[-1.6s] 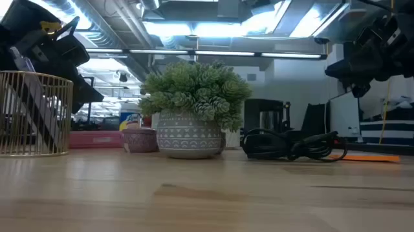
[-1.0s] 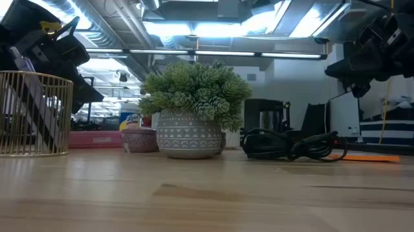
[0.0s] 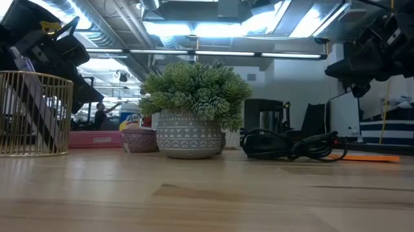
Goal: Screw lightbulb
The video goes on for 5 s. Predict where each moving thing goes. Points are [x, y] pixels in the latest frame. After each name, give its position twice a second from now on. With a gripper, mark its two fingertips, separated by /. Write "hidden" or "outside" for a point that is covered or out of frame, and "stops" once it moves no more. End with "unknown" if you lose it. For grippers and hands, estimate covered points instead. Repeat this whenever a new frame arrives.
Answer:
pink patterned round tin: [140, 140] [140, 140] [140, 140] [140, 140] [140, 140] [140, 140] [140, 140] [140, 140] [140, 139] [134, 138] [111, 139]
robot's left gripper: [100, 99]/[100, 99] [100, 99]/[100, 99] [102, 98]/[102, 98] [121, 52]/[121, 52] outside [167, 41]/[169, 38] [158, 99]/[158, 96] [167, 119]/[167, 117] [162, 120]/[160, 119] [164, 137]/[163, 137] [172, 141]/[172, 141]
robot's right gripper: [334, 66]/[332, 69] [334, 66]/[332, 69] [333, 64]/[332, 67] [332, 56]/[330, 59] [329, 44]/[328, 48] [329, 45]/[328, 48] [329, 45]/[328, 48] [329, 45]/[328, 48] [329, 45]/[328, 48] [329, 47]/[328, 50] [329, 49]/[328, 52]

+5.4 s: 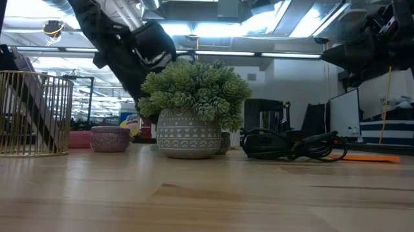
white lightbulb: hidden [212, 72] [227, 35] [257, 38] [270, 50] [270, 44] [272, 50] [276, 62] [281, 75] stops
robot's left gripper: [177, 133]/[179, 132] [196, 90]/[199, 84] [222, 41]/[225, 31] [259, 52]/[264, 44] [264, 62]/[269, 56] [265, 57]/[270, 50] [266, 65]/[271, 59] [274, 83]/[279, 78] [273, 91]/[278, 86] stops
robot's right gripper: [329, 49]/[328, 53] [330, 50]/[328, 53] [330, 44]/[328, 47] [328, 37]/[327, 40] [314, 50]/[313, 53] [303, 68]/[303, 71] [299, 72]/[299, 74] [297, 65]/[297, 68] [296, 65]/[296, 68] [302, 64]/[302, 66] [303, 77]/[303, 79]

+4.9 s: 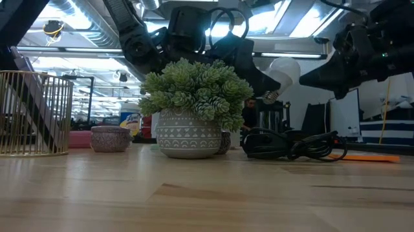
white lightbulb: [282, 77] [289, 65] [286, 81] [284, 94] [284, 94] [285, 94] [281, 92] [278, 89] stops
robot's left gripper: [273, 91]/[278, 86] [280, 80]/[285, 75] [276, 102]/[282, 99] [274, 108]/[279, 105] [274, 108]/[280, 105] [274, 108]/[279, 105] [273, 109]/[279, 106] [273, 111]/[278, 108] stops
robot's right gripper: [303, 75]/[303, 77] [303, 77]/[303, 80] [304, 76]/[303, 79] [303, 66]/[302, 69] [305, 65]/[305, 67] [307, 91]/[307, 93] [295, 85]/[295, 87] [283, 78]/[283, 81] [283, 77]/[283, 80] [286, 57]/[285, 60] [284, 51]/[283, 54]

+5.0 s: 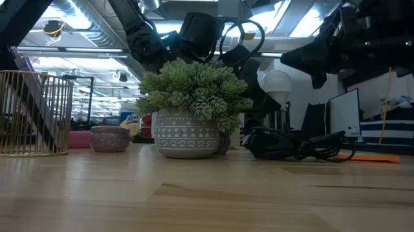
robot's left gripper: [272, 112]/[278, 109] [272, 112]/[278, 109] [272, 111]/[277, 109] [271, 103]/[279, 101] [254, 95]/[262, 90] [263, 77]/[270, 69] [274, 62]/[277, 57] [272, 78]/[272, 77] [268, 81]/[268, 81] [260, 83]/[260, 83] [258, 85]/[258, 85]
robot's right gripper: [284, 51]/[283, 54] [271, 58]/[270, 60] [272, 65]/[272, 68] [272, 66]/[272, 69] [272, 66]/[272, 69] [272, 66]/[272, 69] [272, 66]/[272, 68] [272, 65]/[272, 68] [273, 64]/[273, 67] stops

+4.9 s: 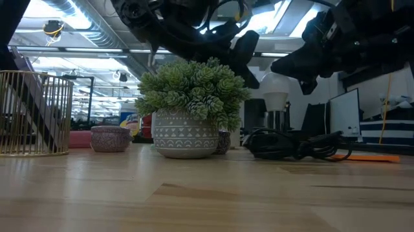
robot's left gripper: [259, 85]/[259, 85] [257, 85]/[257, 85] [245, 64]/[245, 64] [255, 80]/[255, 80] [264, 68]/[264, 68] [267, 83]/[268, 83] [265, 87]/[265, 87] [262, 89]/[262, 89] [256, 91]/[256, 91] [252, 91]/[252, 91] [256, 69]/[256, 69]
robot's right gripper: [274, 61]/[274, 65] [274, 47]/[273, 51] [280, 69]/[281, 71] [282, 73]/[282, 76] [282, 74]/[282, 77] [282, 76]/[283, 78] [283, 75]/[283, 78] [285, 77]/[285, 80] [294, 75]/[293, 78] [294, 74]/[293, 77] [296, 60]/[296, 62]

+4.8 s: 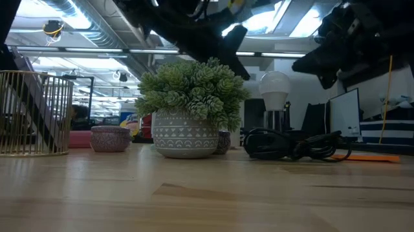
robot's left gripper: [248, 77]/[248, 77] [266, 69]/[266, 69] [264, 79]/[264, 79] [256, 86]/[256, 86] [252, 86]/[252, 86] [248, 62]/[248, 62] [266, 57]/[266, 57] [271, 73]/[272, 73] [264, 79]/[264, 79] [254, 86]/[254, 86] [247, 81]/[247, 81]
robot's right gripper: [297, 59]/[296, 62] [291, 72]/[291, 74] [286, 76]/[286, 78] [288, 74]/[287, 77] [292, 69]/[291, 72] [293, 41]/[292, 44] [294, 66]/[294, 68] [285, 77]/[285, 79] [285, 77]/[285, 79] [290, 72]/[289, 75] [289, 46]/[287, 50]

